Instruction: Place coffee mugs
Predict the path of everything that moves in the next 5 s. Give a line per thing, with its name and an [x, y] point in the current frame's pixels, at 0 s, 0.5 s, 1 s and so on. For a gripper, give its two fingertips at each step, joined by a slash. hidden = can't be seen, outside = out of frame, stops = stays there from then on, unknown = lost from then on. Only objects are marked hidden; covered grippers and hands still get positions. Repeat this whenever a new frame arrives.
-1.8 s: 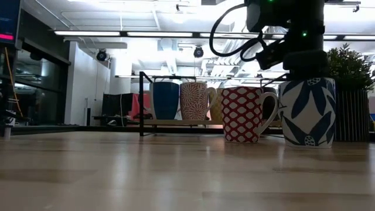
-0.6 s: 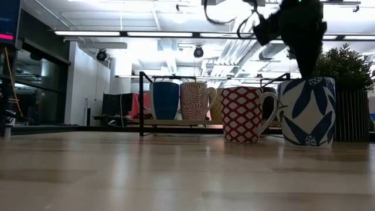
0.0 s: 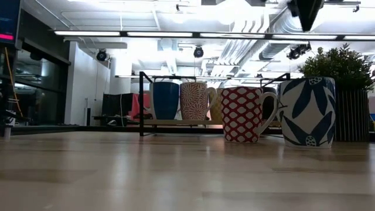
red and white lattice mug: [245, 115] [245, 115] [245, 115] [245, 115] [245, 115] [245, 115] [245, 115] [245, 114] [234, 95] [232, 77] [232, 79]
right gripper: [308, 32]/[305, 30] [320, 23]/[317, 22] [288, 43]/[286, 42] [256, 63]/[254, 63] [237, 81]/[235, 80] [241, 90]/[238, 89] [246, 110]/[242, 108] [244, 114]/[241, 112] [233, 92]/[230, 91] [234, 76]/[231, 75] [235, 79]/[232, 78]

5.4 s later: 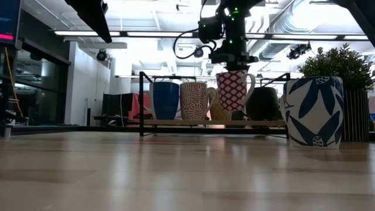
red and white lattice mug: [233, 91] [234, 93] [234, 93] [234, 96] [234, 98] [234, 101] stops
right gripper: [236, 90]/[233, 90] [237, 93]/[234, 92] [237, 93]/[234, 92] [237, 95]/[234, 94] [237, 97]/[234, 96] [237, 99]/[234, 98] [241, 98]/[236, 97] [244, 93]/[240, 92] [240, 85]/[237, 84] [230, 81]/[226, 79] [219, 76]/[215, 74]

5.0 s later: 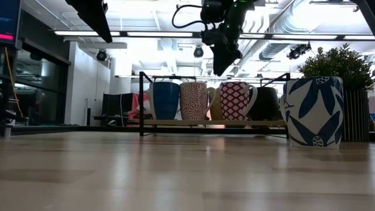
red and white lattice mug: [236, 101] [236, 101] [236, 101] [236, 101] [236, 101] [236, 101] [236, 101] [240, 101] [247, 101] [255, 101] [255, 101]
right gripper: [219, 76]/[215, 74] [220, 76]/[217, 74] [218, 76]/[215, 75] [216, 79]/[214, 77] [218, 80]/[215, 78] [218, 81]/[216, 79] [218, 84]/[216, 82] [221, 86]/[219, 84] [227, 87]/[226, 85] [236, 88]/[234, 87] [235, 88]/[233, 86]

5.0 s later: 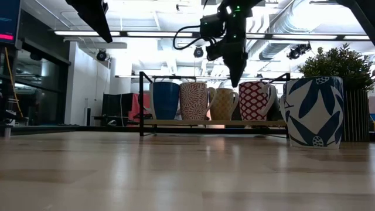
red and white lattice mug: [255, 101] [257, 101] [259, 101] [261, 101] [262, 101] [262, 101] [263, 101] stops
right gripper: [235, 88]/[233, 86] [236, 88]/[235, 86] [238, 88]/[236, 86] [242, 87]/[240, 86] [244, 87]/[241, 86] [244, 87]/[242, 85] [245, 87]/[243, 85] [248, 87]/[246, 85] [247, 86]/[245, 84] [251, 80]/[249, 79] [261, 69]/[258, 68]

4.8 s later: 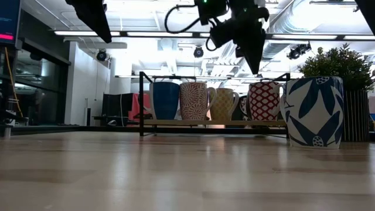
right gripper: [256, 74]/[254, 73] [268, 61]/[265, 59] [286, 28]/[283, 27] outside outside [304, 28]/[301, 26] [359, 85]/[354, 83] [351, 101]/[345, 99] [338, 99]/[331, 97] [331, 98]/[323, 96] [317, 92]/[311, 89]

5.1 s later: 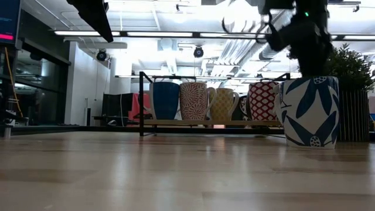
white mug with blue flowers: [308, 112] [308, 112] [308, 112] [308, 112] [308, 112] [308, 112] [297, 111] [270, 92] [238, 62] [232, 76] [233, 94]
right gripper: [313, 90]/[308, 87] [305, 72]/[298, 67] [301, 82]/[296, 78] [299, 86]/[295, 84] [299, 90]/[294, 88] [301, 105]/[295, 102] [291, 105]/[287, 103] [269, 86]/[266, 84] [241, 59]/[238, 58] [236, 73]/[233, 72] [235, 91]/[232, 90]

